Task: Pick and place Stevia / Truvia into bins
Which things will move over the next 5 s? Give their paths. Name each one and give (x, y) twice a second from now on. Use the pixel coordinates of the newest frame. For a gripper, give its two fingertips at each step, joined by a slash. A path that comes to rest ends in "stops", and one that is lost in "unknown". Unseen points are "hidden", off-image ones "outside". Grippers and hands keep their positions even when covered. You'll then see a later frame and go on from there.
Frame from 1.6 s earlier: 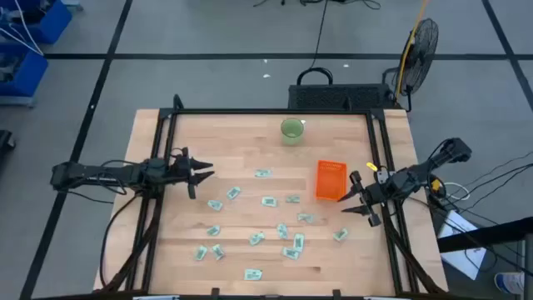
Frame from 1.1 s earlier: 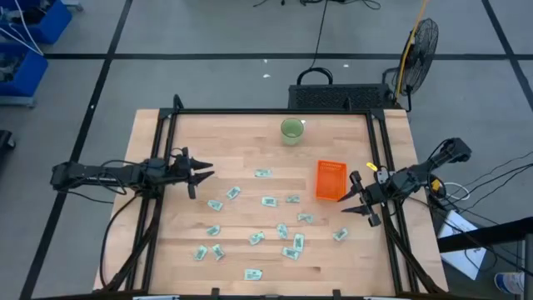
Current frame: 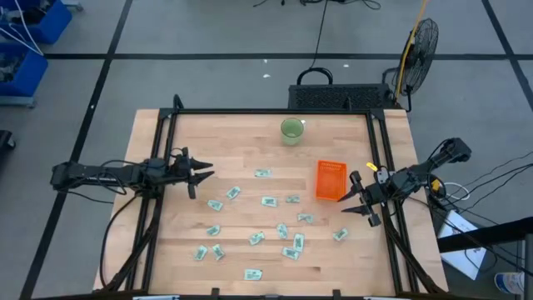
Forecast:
robot's left gripper: (213, 166)/(215, 173) (213, 166)/(215, 173) (213, 166)/(215, 173) (212, 162)/(214, 168) (202, 141)/(205, 146) (199, 138)/(203, 144) (184, 125)/(188, 131) (220, 138)/(223, 146) (239, 142)/(242, 150) stops
robot's right gripper: (341, 212)/(337, 203) (341, 212)/(337, 203) (341, 212)/(337, 203) (341, 212)/(337, 203) (342, 210)/(339, 202) (339, 172)/(342, 164) (336, 184)/(336, 175) (308, 219)/(308, 211) (329, 243)/(332, 237) (339, 241)/(342, 234) (342, 234)/(343, 232)

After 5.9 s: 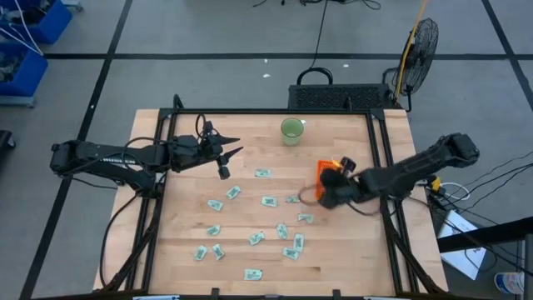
green sweetener packet: (292, 199) (292, 199) (292, 199) (292, 199) (292, 199) (292, 199) hidden hidden hidden hidden (331, 172)
robot's left gripper: (240, 139)/(243, 147) (240, 139)/(243, 147) (239, 142)/(242, 149) (234, 149)/(237, 156) (234, 151)/(237, 158) (234, 151)/(237, 158) (234, 151)/(237, 158) (234, 151)/(237, 158) (236, 149)/(238, 157) (236, 149)/(238, 156) (233, 162)/(235, 169)
robot's right gripper: (323, 176)/(323, 176) (329, 172)/(329, 172) (325, 172)/(328, 169) (307, 173)/(309, 169) (290, 198)/(291, 189) (292, 204)/(293, 196) (291, 192)/(291, 192) (327, 168)/(328, 168) (325, 174)/(326, 172) (318, 168)/(320, 163) (297, 159)/(300, 153)

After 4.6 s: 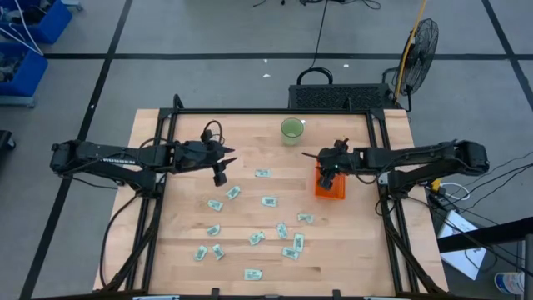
green sweetener packet: (215, 205) (215, 205) (215, 205) (219, 200) (224, 195) (230, 188) (243, 176) (256, 169) (269, 169) (282, 170) hidden
robot's left gripper: (235, 151)/(237, 158) (234, 165)/(236, 171) (211, 198)/(210, 205) (209, 198)/(209, 205) (211, 201)/(211, 203) (234, 181)/(234, 181) (238, 166)/(238, 166) (246, 163)/(246, 164) (251, 165)/(251, 168) (247, 160)/(249, 168) (246, 165)/(247, 173)
robot's right gripper: (315, 166)/(318, 160) (294, 159)/(296, 153) (295, 160)/(296, 154) (294, 153)/(296, 146) (295, 151)/(297, 144) (276, 157)/(278, 152) (257, 166)/(260, 160) (253, 169)/(256, 163) (254, 166)/(255, 165) (261, 162)/(261, 162) (308, 173)/(308, 173)

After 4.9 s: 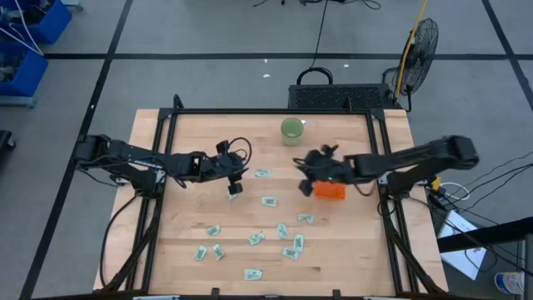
robot's left gripper: (246, 161)/(249, 169) (236, 174)/(237, 182) (234, 186)/(233, 194) (228, 200)/(228, 208) (234, 199)/(233, 208) (239, 189)/(238, 197) (240, 183)/(240, 191) stops
robot's right gripper: (298, 167)/(298, 167) (316, 181)/(317, 179) (304, 176)/(306, 172) (299, 172)/(301, 167) (297, 174)/(298, 169) (296, 176)/(297, 170) (302, 183)/(303, 177) (304, 184)/(305, 178) (307, 180)/(307, 180) (308, 173)/(308, 173) (335, 187)/(336, 186)

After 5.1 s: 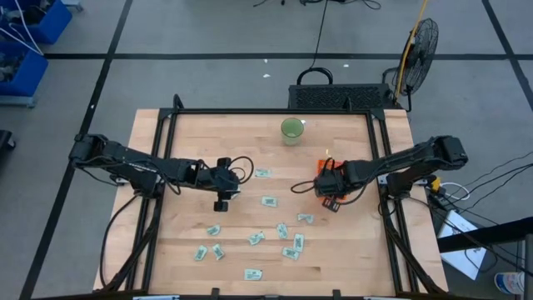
robot's right gripper: (335, 189)/(335, 189) (335, 190)/(336, 188) (334, 182)/(335, 179) (309, 202)/(310, 199) (304, 224)/(304, 220) (305, 221)/(305, 217) (307, 216)/(307, 212) (306, 213)/(306, 209) (308, 213)/(308, 209) (298, 206)/(298, 205) (324, 175)/(324, 175)

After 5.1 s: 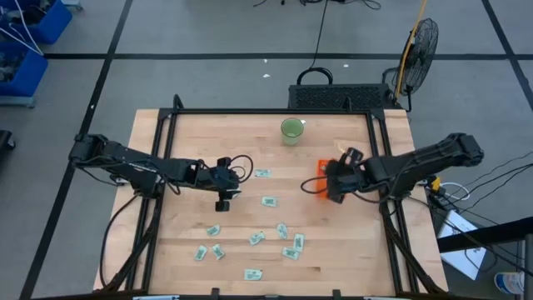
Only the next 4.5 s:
robot's right gripper: (332, 172)/(332, 172) (328, 184)/(328, 184) (327, 190)/(328, 187) (311, 187)/(312, 183) (299, 214)/(299, 207) (297, 239)/(295, 231) (297, 240)/(297, 233) (300, 238)/(301, 231) (296, 243)/(297, 236) (299, 243)/(299, 236)

